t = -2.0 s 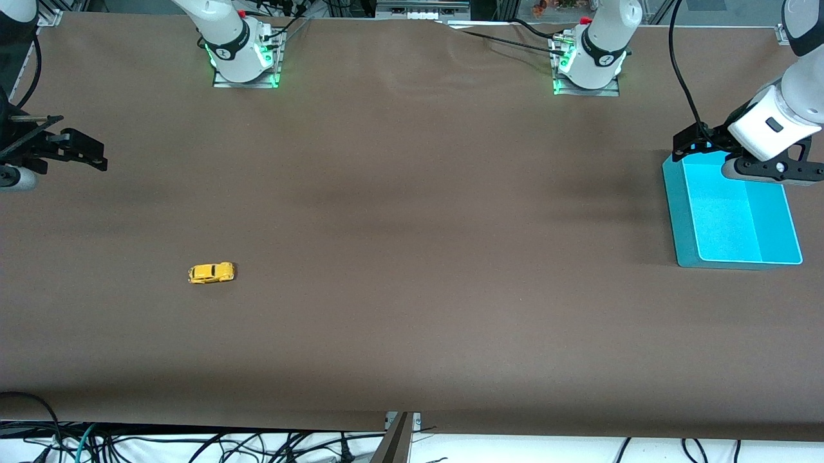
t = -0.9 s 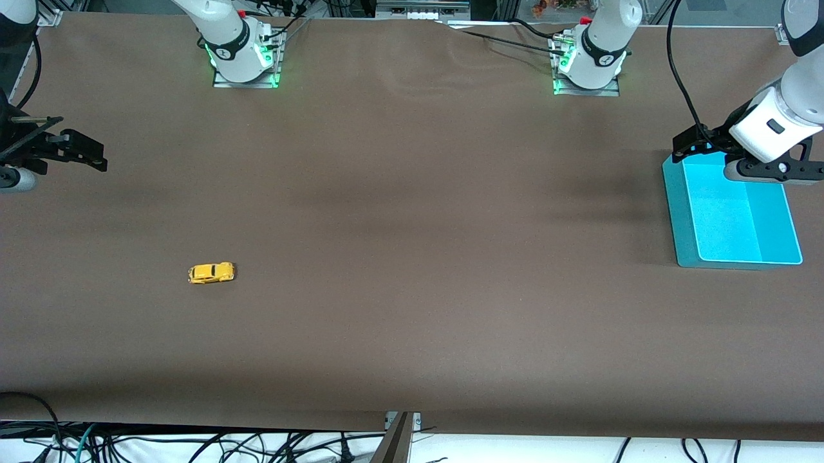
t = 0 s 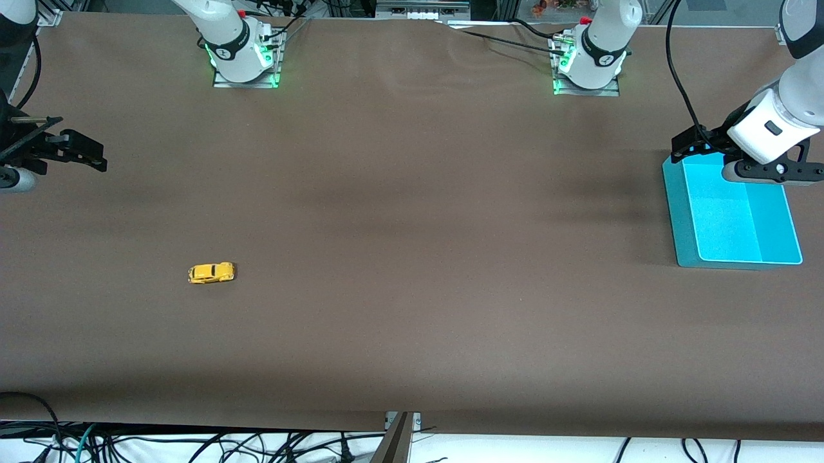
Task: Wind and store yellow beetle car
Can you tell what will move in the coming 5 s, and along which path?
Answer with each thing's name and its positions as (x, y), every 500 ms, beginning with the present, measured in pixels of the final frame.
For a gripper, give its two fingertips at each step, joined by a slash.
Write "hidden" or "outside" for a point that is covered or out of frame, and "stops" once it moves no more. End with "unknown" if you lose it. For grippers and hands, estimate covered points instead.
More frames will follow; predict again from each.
robot's right gripper: (47, 169)/(102, 166) (67, 169)/(119, 165) (92, 194)/(137, 177) (131, 241)/(159, 209) (169, 275)/(181, 238) (190, 283)/(195, 248) (201, 284)/(204, 251) (203, 286)/(205, 253) (206, 280)/(207, 263) stops

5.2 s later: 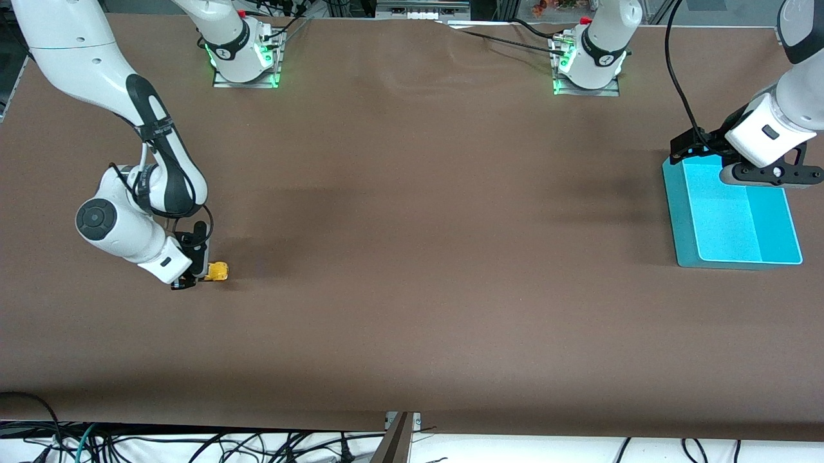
yellow beetle toy car: (205, 271) (197, 271) (188, 270) (178, 269) (168, 268) (160, 267) (157, 266) (153, 265) (174, 266) (252, 267) (414, 271)
robot's right gripper: (199, 279)/(200, 265) (191, 279)/(192, 264) (182, 278)/(184, 264) (171, 277)/(173, 263) (161, 276)/(163, 261) (153, 274)/(155, 260) (150, 274)/(153, 260) (148, 273)/(150, 259) (145, 275)/(148, 257) (130, 298)/(140, 261) (103, 283)/(124, 244)

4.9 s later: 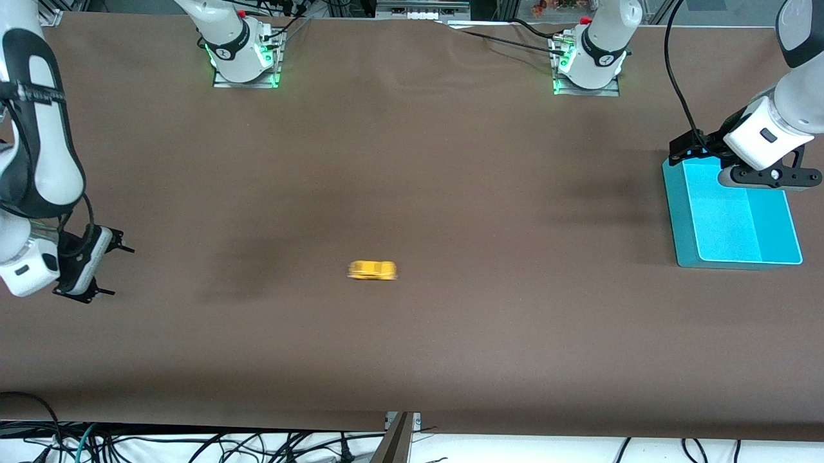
yellow beetle toy car: (372, 270) (551, 274) (656, 278) (697, 279) (706, 279) (706, 279) (706, 279) (706, 279) (706, 279) hidden hidden
robot's left gripper: (672, 160)/(719, 163) (673, 160)/(720, 163) (673, 160)/(720, 163) (671, 165)/(718, 168) (663, 191)/(707, 196) (668, 220)/(710, 230) (667, 249)/(705, 264) (671, 246)/(703, 267) (673, 248)/(697, 275) (680, 266)/(704, 295) (671, 276)/(696, 305)
robot's right gripper: (111, 290)/(129, 252) (70, 257)/(103, 220) (72, 231)/(112, 205) (16, 233)/(68, 207) (14, 229)/(67, 209) (19, 219)/(71, 207) (15, 214)/(68, 205) (17, 195)/(68, 193) (19, 182)/(72, 180) stops

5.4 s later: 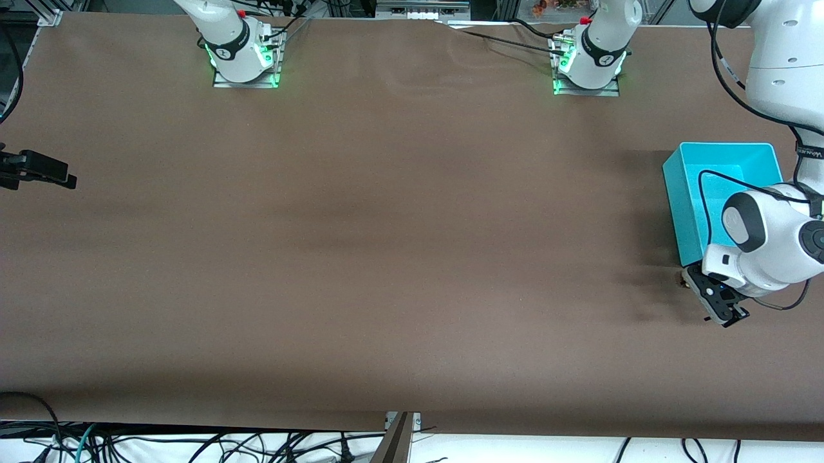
yellow beetle toy car: hidden (707, 279) (712, 280) (716, 280) (716, 283) (716, 286) (719, 264) (724, 230) (728, 195) (722, 168) (715, 160)
turquoise plastic bin: (731, 206) (732, 205) (734, 199) (734, 195) (734, 192) stops
robot's left gripper: (685, 284)/(707, 316) (701, 284)/(721, 316) (699, 273)/(716, 305) (702, 267)/(718, 299) (705, 259)/(721, 290) (707, 271)/(716, 288) (711, 292)/(721, 311) (728, 239)/(733, 258) (731, 186)/(733, 204) (717, 160)/(718, 178) (722, 145)/(722, 162)

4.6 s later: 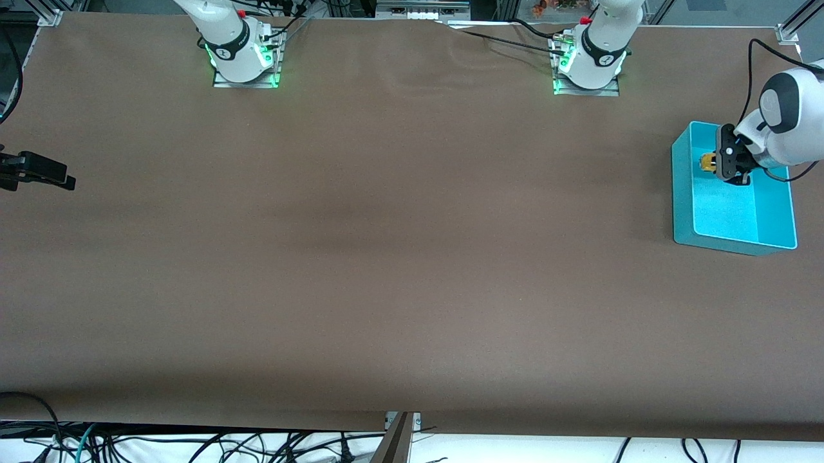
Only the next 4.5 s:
robot's left gripper: (718, 155)/(718, 172) (715, 147)/(715, 163) (713, 151)/(713, 173) (731, 174)/(732, 206) (737, 197)/(739, 235) (720, 203)/(748, 240) (686, 192)/(732, 219) (668, 170)/(714, 183) (679, 142)/(731, 150) (674, 141)/(726, 147)

